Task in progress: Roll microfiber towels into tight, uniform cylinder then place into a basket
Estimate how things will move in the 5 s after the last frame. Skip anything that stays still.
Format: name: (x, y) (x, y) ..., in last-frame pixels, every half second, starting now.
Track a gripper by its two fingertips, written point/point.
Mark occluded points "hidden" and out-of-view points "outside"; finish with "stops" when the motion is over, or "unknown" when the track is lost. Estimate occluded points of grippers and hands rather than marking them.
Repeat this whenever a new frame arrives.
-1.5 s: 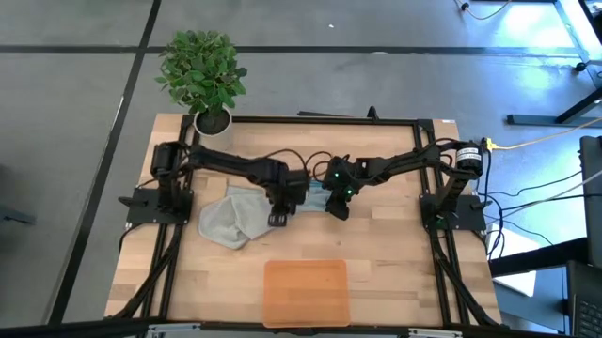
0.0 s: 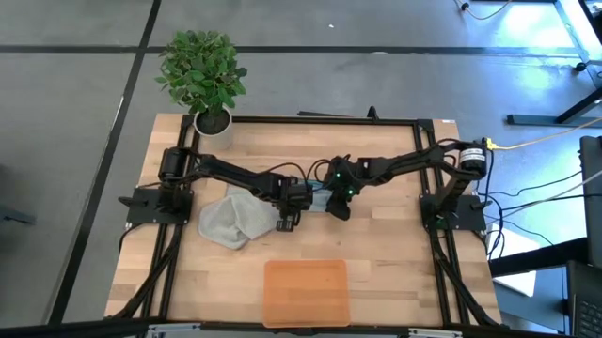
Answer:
robot's right gripper: (326, 211)/(327, 206) (336, 214)/(335, 207) (337, 214)/(335, 207) (337, 209)/(336, 205) (338, 214)/(338, 214) stops

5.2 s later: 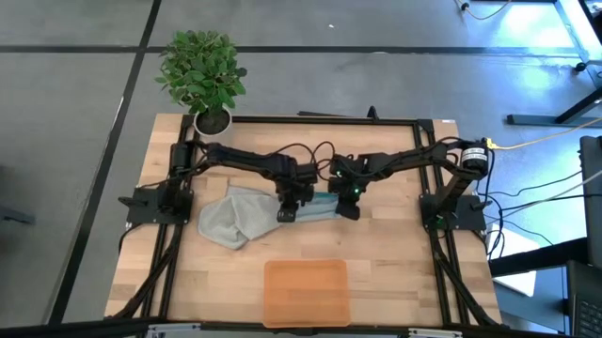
robot's left gripper: (295, 212)/(295, 214) (292, 213)/(291, 215) (292, 213)/(291, 215) (293, 213)/(292, 215) (292, 221)/(291, 223) (291, 228)/(290, 230) (294, 229)/(293, 229) (295, 230)/(295, 230) (294, 223)/(294, 223) (294, 214)/(294, 214) (289, 214)/(289, 214)
robot's right gripper: (337, 213)/(337, 213) (337, 214)/(337, 214) (330, 200)/(330, 200) (328, 184)/(328, 184) (335, 201)/(335, 201) (329, 200)/(329, 200) (324, 193)/(324, 193) (319, 195)/(319, 195) stops

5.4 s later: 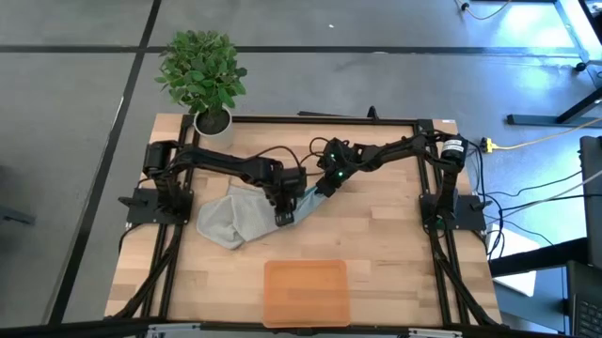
robot's left gripper: (289, 209)/(290, 213) (293, 217)/(294, 220) (294, 213)/(296, 216) (294, 209)/(296, 213) (294, 212)/(297, 215) (294, 217)/(296, 220) (293, 223)/(293, 224) (286, 209)/(286, 209) (281, 201)/(281, 201) stops

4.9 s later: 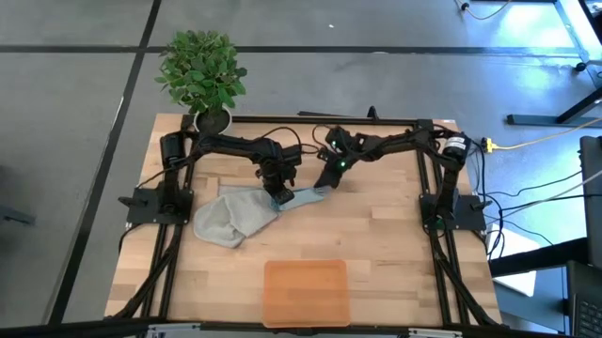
robot's right gripper: (314, 188)/(315, 186) (316, 201)/(315, 198) (303, 203)/(302, 199) (303, 200)/(302, 196) (303, 200)/(303, 196) (307, 201)/(305, 192) (318, 203)/(315, 190) (322, 190)/(320, 177) (322, 190)/(320, 177) (322, 190)/(320, 177) (325, 179)/(324, 165)

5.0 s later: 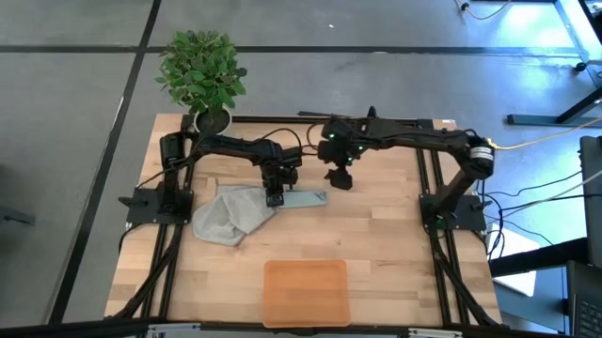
robot's right gripper: (325, 179)/(324, 165) (321, 192)/(320, 177) (318, 200)/(316, 182) (312, 207)/(310, 186) (308, 210)/(305, 189) (307, 212)/(305, 191) (308, 212)/(305, 191) (307, 208)/(306, 193) stops

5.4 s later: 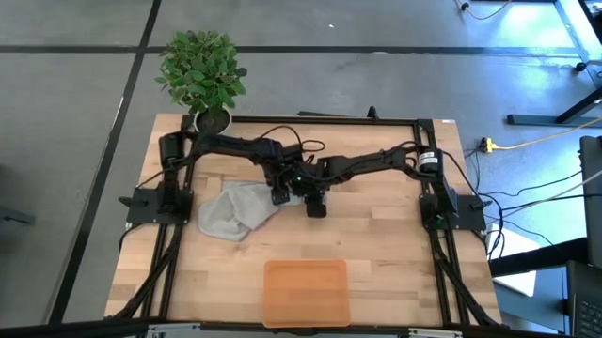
blue microfiber towel: (299, 195) (297, 195) (296, 195) (299, 189) (299, 201) (297, 240) (295, 279) (293, 283) (291, 279) stops
robot's left gripper: (283, 193)/(284, 197) (277, 183)/(278, 187) (265, 172)/(266, 176) (253, 162)/(254, 167) (250, 171)/(251, 176) (248, 197)/(247, 203) (247, 222)/(245, 229) (243, 229)/(241, 236) stops
robot's right gripper: (306, 203)/(305, 196) (305, 201)/(305, 199) (306, 201)/(305, 199) (309, 192)/(309, 190) (311, 200)/(311, 198) (312, 242)/(311, 239) (310, 283)/(309, 280) (306, 289)/(305, 286) (302, 279)/(302, 276) (301, 274)/(300, 271) (302, 280)/(301, 272)

